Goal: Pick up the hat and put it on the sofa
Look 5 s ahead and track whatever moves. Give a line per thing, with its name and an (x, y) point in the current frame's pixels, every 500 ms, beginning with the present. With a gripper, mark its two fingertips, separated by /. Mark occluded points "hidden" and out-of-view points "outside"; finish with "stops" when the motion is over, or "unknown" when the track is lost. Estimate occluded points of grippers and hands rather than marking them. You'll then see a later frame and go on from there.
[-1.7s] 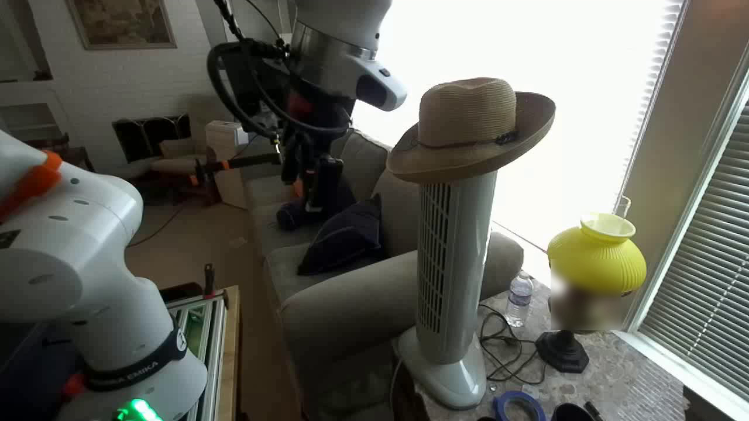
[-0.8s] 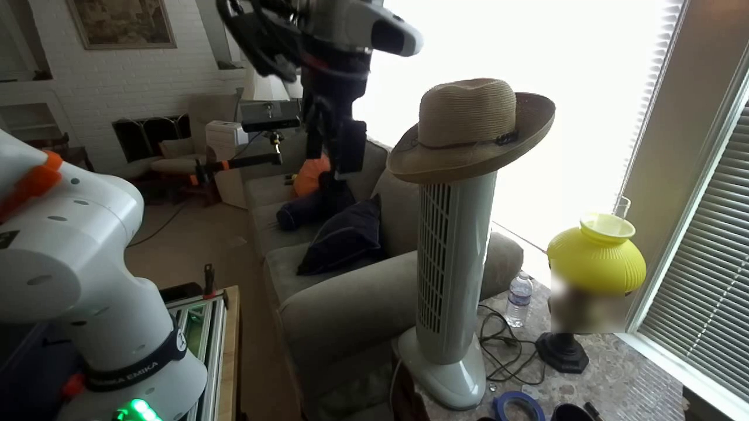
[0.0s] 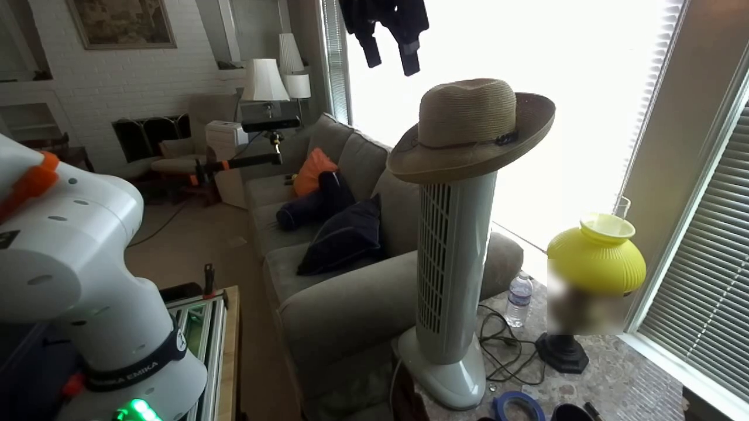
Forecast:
gripper: (412, 74)/(377, 68) (442, 19)/(403, 21) (446, 45)/(408, 36) (455, 69)/(422, 41) (452, 88)/(429, 47) (445, 115)/(427, 77) (437, 116)/(428, 96) (449, 109)/(439, 80) (458, 95)/(453, 74) (462, 111)/(458, 90) (463, 104)/(462, 100)

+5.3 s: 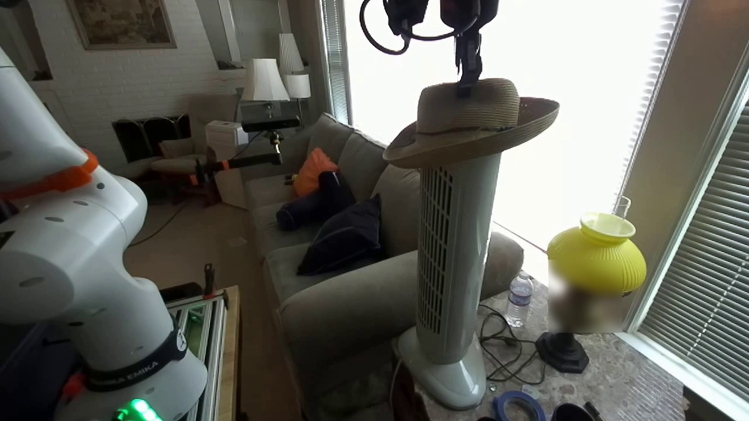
tan straw hat: (469, 124) (464, 90) (442, 62) (413, 83) (389, 121) (369, 159) (368, 184) (378, 198) (372, 218) (372, 225) (377, 243)
gripper: (464, 98)/(463, 95) (460, 60)/(459, 58) (426, 33)/(425, 31) (403, 55)/(401, 54) (387, 97)/(385, 96) (369, 134)/(367, 133) (365, 161)/(363, 160) (374, 176)/(373, 176) (368, 199)/(366, 198) (368, 201)/(367, 201) (376, 223)/(374, 223)

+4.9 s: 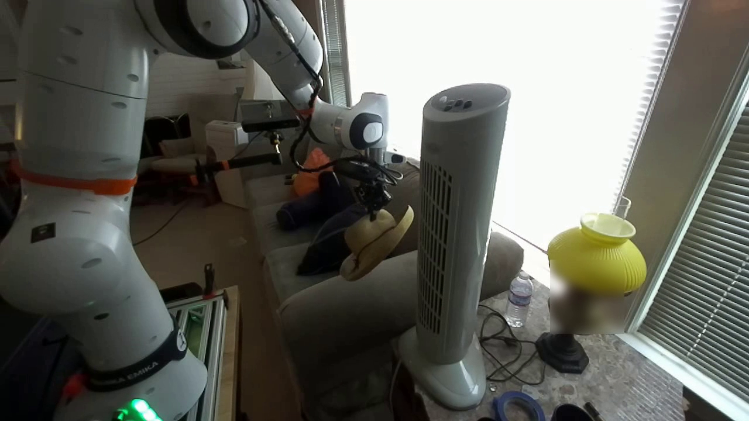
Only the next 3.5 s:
tan straw hat: (374, 241) (383, 250) (387, 258) stops
gripper: (373, 219)/(371, 219) (381, 231)/(380, 230) (390, 233)/(383, 230) (401, 217)/(382, 211) (393, 188)/(370, 182) (378, 160)/(357, 155) (352, 155)/(336, 147) (328, 162)/(317, 151)

